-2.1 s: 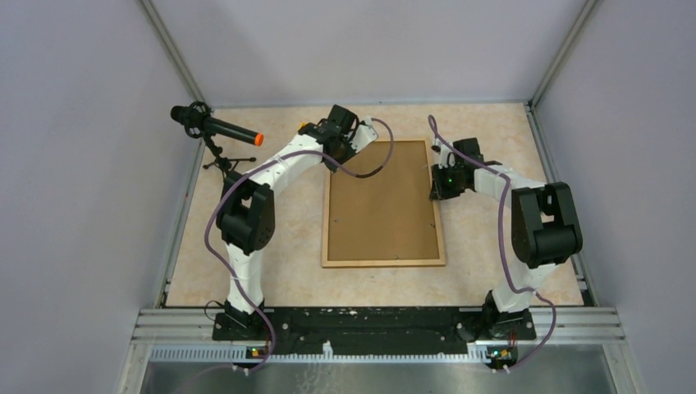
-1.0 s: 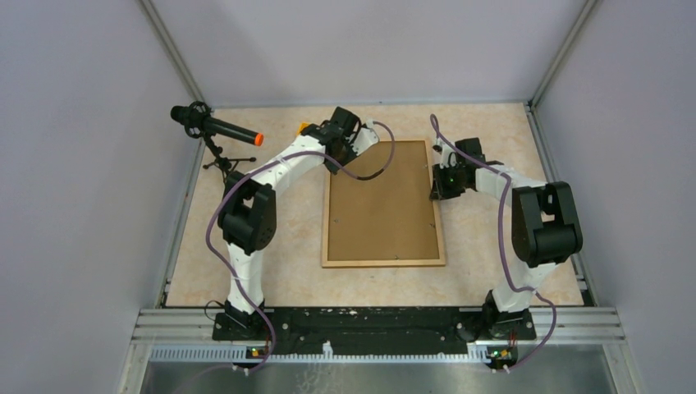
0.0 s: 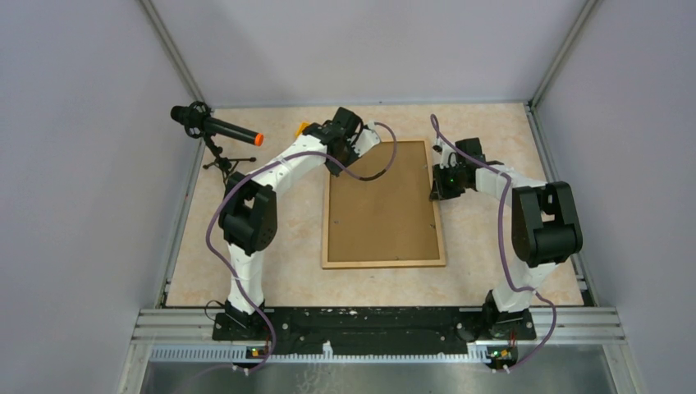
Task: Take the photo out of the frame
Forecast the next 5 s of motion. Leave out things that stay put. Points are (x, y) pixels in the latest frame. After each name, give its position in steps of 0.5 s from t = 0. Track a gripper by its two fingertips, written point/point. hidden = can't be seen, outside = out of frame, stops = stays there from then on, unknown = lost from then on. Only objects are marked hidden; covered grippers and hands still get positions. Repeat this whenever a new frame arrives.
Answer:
wooden picture frame: (382, 202) (382, 204) (382, 204) (382, 204) (382, 204) (382, 204) (382, 204) (385, 202) (400, 196) (415, 187) (406, 195)
robot's left gripper: (336, 169)/(338, 172) (342, 171)/(345, 173) (334, 181)/(336, 184) (322, 185)/(324, 188) (324, 181)/(326, 184) (324, 178)/(326, 182) (327, 178)/(329, 181) (336, 176)/(338, 179) (334, 177)/(336, 180) stops
robot's right gripper: (431, 198)/(434, 198) (431, 199)/(434, 198) (431, 199)/(434, 198) (430, 199)/(433, 198) (430, 199)/(433, 198) (430, 199)/(433, 198) (430, 199)/(433, 198) (432, 199)/(435, 198) (456, 177)/(458, 176) (450, 157)/(457, 154) (437, 159)/(437, 159)

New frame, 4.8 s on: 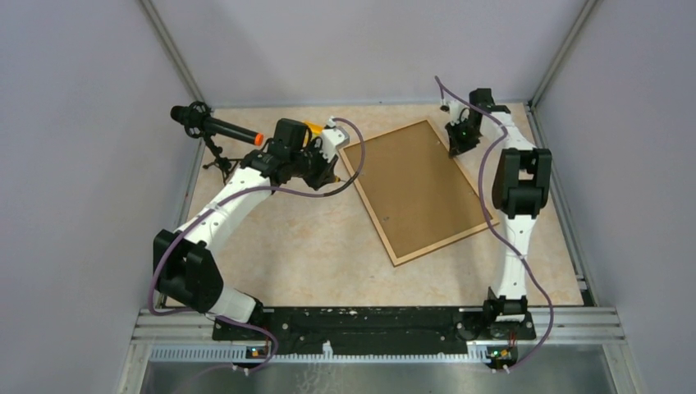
wooden picture frame: (415, 187) (389, 211) (382, 219) (382, 219) (385, 215) (386, 209) (386, 208) (386, 208) (383, 201) (380, 195) (380, 193)
orange-handled screwdriver: (336, 178) (322, 171) (317, 184) (316, 190) (316, 191) hidden hidden hidden hidden hidden hidden
robot's left gripper: (332, 177)/(334, 179) (316, 169)/(319, 171) (312, 183)/(314, 186) (314, 188)/(316, 191) (313, 188)/(316, 191) (308, 193)/(310, 196) (318, 182)/(320, 186) (319, 176)/(322, 179) (321, 176)/(324, 179) (318, 173)/(320, 176) (314, 173)/(316, 177)
robot's right gripper: (450, 157)/(450, 156) (398, 167)/(398, 167) (390, 174)/(394, 162) (436, 185)/(447, 171) (449, 193)/(454, 187) (439, 179)/(451, 168) (427, 209)/(437, 195) (414, 275)/(415, 253) (412, 265)/(412, 253) (410, 249)/(411, 244) (410, 248)/(411, 244)

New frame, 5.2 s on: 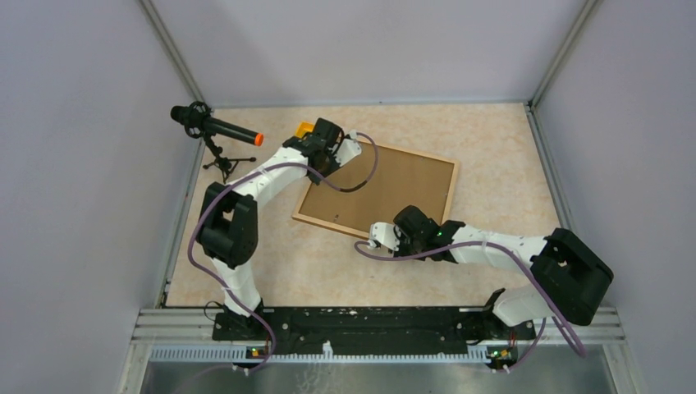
wooden picture frame: (380, 193) (380, 193) (380, 193) (380, 193) (380, 193) (386, 191) (406, 187) (408, 183) (408, 183) (407, 183) (400, 188)
robot's left gripper: (314, 174)/(316, 177) (315, 176)/(317, 179) (315, 180)/(317, 184) (317, 183)/(319, 186) (320, 182)/(322, 185) (330, 179)/(333, 182) (336, 183)/(338, 185) stops
robot's right gripper: (410, 248)/(411, 244) (410, 248)/(411, 244) (410, 248)/(411, 244) (410, 248)/(411, 244) (410, 248)/(411, 244) (411, 248)/(411, 244) (456, 239)/(458, 230) (478, 194)/(496, 183) (481, 203)/(494, 202) (476, 199)/(484, 198) (472, 192)/(473, 191)

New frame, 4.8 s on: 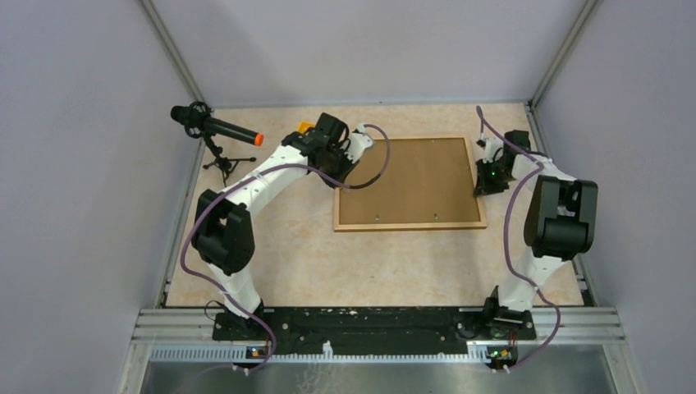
wooden picture frame: (407, 183) (390, 194) (387, 194) stops
robot's left gripper: (340, 182)/(342, 185) (337, 181)/(339, 183) (334, 180)/(337, 182) (326, 186)/(328, 189) (324, 179)/(326, 182) (325, 176)/(327, 179) (330, 179)/(332, 183) (327, 181)/(329, 184) (326, 185)/(327, 188) stops
robot's right gripper: (476, 195)/(477, 195) (462, 187)/(463, 186) (442, 174)/(443, 173) (432, 140)/(444, 130) (428, 202)/(436, 187) (424, 223)/(431, 211) (425, 219)/(432, 210) stops

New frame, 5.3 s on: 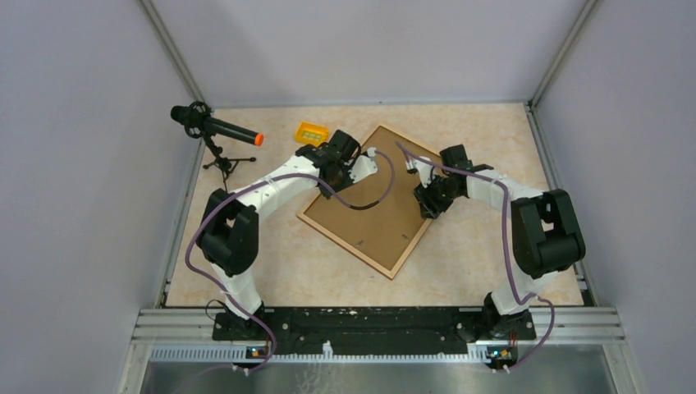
orange-handled screwdriver: hidden hidden hidden hidden hidden hidden hidden (346, 172) (357, 177) (360, 189) (362, 201)
robot's left gripper: (328, 190)/(330, 193) (327, 191)/(329, 194) (328, 191)/(330, 195) (333, 190)/(334, 193) (340, 187)/(342, 190) (337, 185)/(339, 188) (330, 176)/(333, 178) (345, 158)/(347, 160) (354, 167)/(357, 169) (351, 184)/(357, 193) (355, 197)/(357, 200)
robot's right gripper: (423, 215)/(430, 207) (423, 215)/(430, 207) (423, 214)/(430, 207) (424, 214)/(430, 207) (424, 214)/(430, 207) (424, 214)/(430, 207) (419, 217)/(428, 205) (378, 198)/(384, 177) (360, 190)/(360, 189) (366, 207)/(366, 207) (368, 210)/(368, 210)

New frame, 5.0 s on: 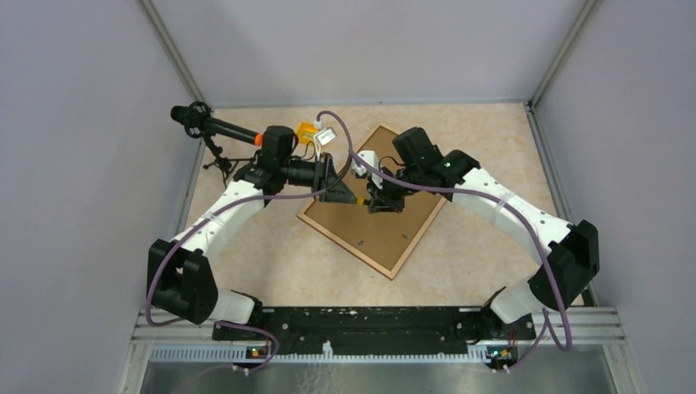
orange-handled screwdriver: (362, 201) (348, 189) (327, 190) (313, 195) (314, 196) (318, 198) (320, 200) (318, 199) (321, 194) (325, 187) (325, 182)
robot's left gripper: (355, 197)/(357, 200) (351, 195)/(352, 196) (317, 192)/(320, 194) (307, 197)/(310, 200) (311, 197)/(313, 199) (316, 198)/(318, 200) (317, 200)/(319, 203) (313, 199)/(315, 202) (321, 201)/(323, 204) (321, 188)/(323, 190) (321, 185)/(323, 187)
robot's right gripper: (368, 210)/(368, 210) (367, 214)/(369, 198) (402, 233)/(407, 214) (409, 239)/(414, 223) (411, 241)/(416, 226) (411, 240)/(416, 226) (412, 240)/(416, 226) (412, 239)/(417, 226) (412, 239)/(417, 226) (451, 201)/(465, 197) (450, 208)/(466, 208)

